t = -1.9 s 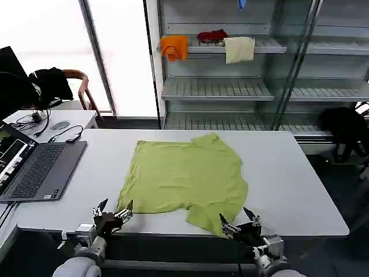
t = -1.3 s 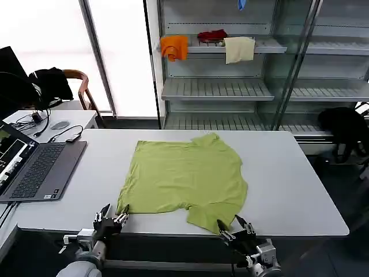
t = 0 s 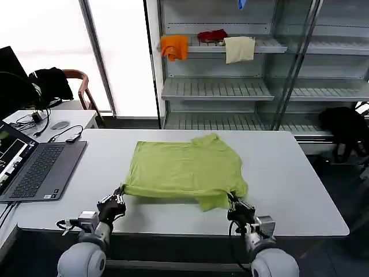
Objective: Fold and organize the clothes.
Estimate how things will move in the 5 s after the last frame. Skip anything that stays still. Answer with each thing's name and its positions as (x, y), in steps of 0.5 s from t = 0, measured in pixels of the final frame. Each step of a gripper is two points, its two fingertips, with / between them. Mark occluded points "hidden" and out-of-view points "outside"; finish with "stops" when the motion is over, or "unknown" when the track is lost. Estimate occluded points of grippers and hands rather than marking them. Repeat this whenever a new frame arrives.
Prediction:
green T-shirt: (188, 171) (188, 166) (188, 165) (188, 165) (188, 165) (188, 165) (188, 165) (189, 166) (190, 167) (184, 178) (180, 188)
robot's left gripper: (122, 186)/(122, 186) (127, 173)/(127, 173) (118, 173)/(137, 173) (115, 169)/(134, 169) (113, 173)/(133, 172) (115, 179)/(135, 180) (127, 182)/(127, 182) (131, 184)/(131, 184) (133, 185)/(133, 185) (124, 198)/(124, 198) (113, 210)/(113, 210)
robot's right gripper: (227, 183)/(227, 183) (224, 169)/(224, 169) (214, 162)/(232, 161) (220, 150)/(238, 149) (227, 156)/(246, 155) (232, 175)/(249, 174) (239, 182)/(239, 182) (239, 183)/(239, 183) (238, 184)/(238, 184) (233, 194)/(233, 194) (228, 212)/(249, 207)

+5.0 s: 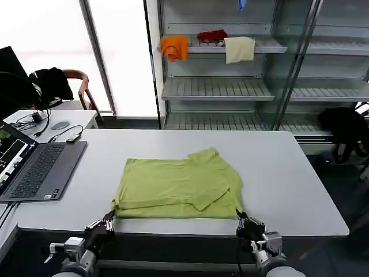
green T-shirt: (180, 188) (180, 189) (180, 189) (180, 189) (180, 189) (180, 189) (180, 189) (179, 188) (178, 190) (178, 194) (178, 199)
robot's left gripper: (113, 210)/(113, 210) (96, 212)/(118, 212) (89, 192)/(111, 192) (104, 166)/(123, 166) (118, 157)/(135, 159) (125, 158)/(134, 159) (131, 162)/(131, 162) (130, 162)/(130, 162) (128, 159)/(128, 159) (125, 170)/(125, 170) (125, 181)/(125, 181)
robot's right gripper: (228, 212)/(249, 207) (236, 205)/(257, 201) (228, 177)/(248, 173) (212, 153)/(230, 150) (207, 147)/(223, 145) (208, 149)/(217, 148) (211, 153)/(211, 153) (210, 150)/(210, 150) (211, 147)/(211, 147) (216, 163)/(216, 163) (219, 179)/(219, 179)

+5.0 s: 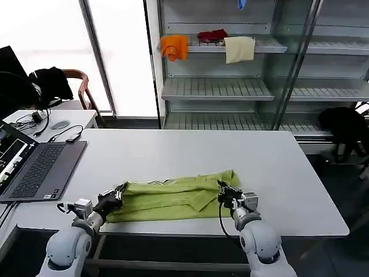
green T-shirt: (178, 199) (180, 200) (180, 200) (180, 200) (180, 200) (180, 200) (173, 198) (139, 195) (112, 189) (126, 192) (137, 193)
robot's left gripper: (125, 181)/(125, 181) (115, 187)/(133, 190) (109, 184)/(128, 187) (105, 193)/(124, 193) (115, 199)/(119, 198) (121, 198)/(121, 198) (118, 195)/(118, 195) (88, 183)/(88, 183) (58, 161)/(58, 161) (91, 161)/(91, 161) (132, 170)/(132, 170)
robot's right gripper: (219, 179)/(219, 179) (215, 186)/(233, 182) (228, 177)/(247, 174) (235, 161)/(255, 158) (237, 157)/(257, 154) (237, 157)/(257, 153) (240, 159)/(260, 155) (249, 164)/(268, 161) (250, 168)/(269, 165) (249, 170)/(269, 167) (247, 171)/(266, 168)

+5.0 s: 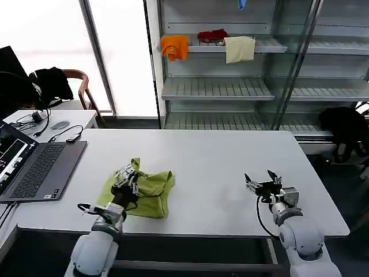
green T-shirt: (137, 193) (138, 194) (138, 194) (138, 194) (138, 194) (138, 194) (139, 194) (139, 194) (128, 191) (107, 183) (85, 176)
robot's left gripper: (132, 170)/(132, 170) (147, 177)/(166, 185) (161, 185)/(180, 193) (161, 179)/(180, 185) (108, 174)/(128, 175) (102, 186)/(120, 185) (114, 189)/(114, 189) (119, 191)/(120, 191) (105, 182)/(105, 182) (56, 158)/(57, 158) (85, 161)/(86, 161)

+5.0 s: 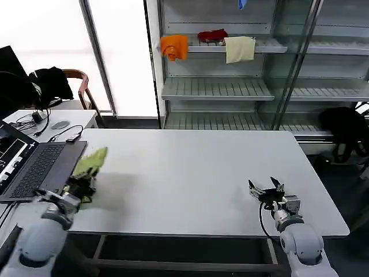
green T-shirt: (85, 176) (130, 186) (156, 189) (161, 189) (161, 189) (161, 189) (165, 189) (176, 189) (184, 190) (186, 190) (188, 190)
robot's left gripper: (85, 161)/(86, 161) (145, 177)/(146, 177) (171, 175)/(189, 185) (180, 166)/(200, 172) (126, 153)/(147, 155) (101, 152)/(123, 152) (93, 154)/(116, 153) (92, 157)/(114, 156) (97, 160)/(119, 159) (108, 163)/(129, 163) (106, 171)/(127, 171)
robot's right gripper: (249, 177)/(268, 174) (248, 177)/(267, 174) (239, 171)/(258, 168) (223, 167)/(242, 165) (188, 175)/(205, 175) (187, 184)/(187, 184) (190, 181)/(190, 181) (200, 178)/(200, 178) (207, 187)/(225, 184) (224, 178)/(244, 173) (255, 172)/(275, 167)

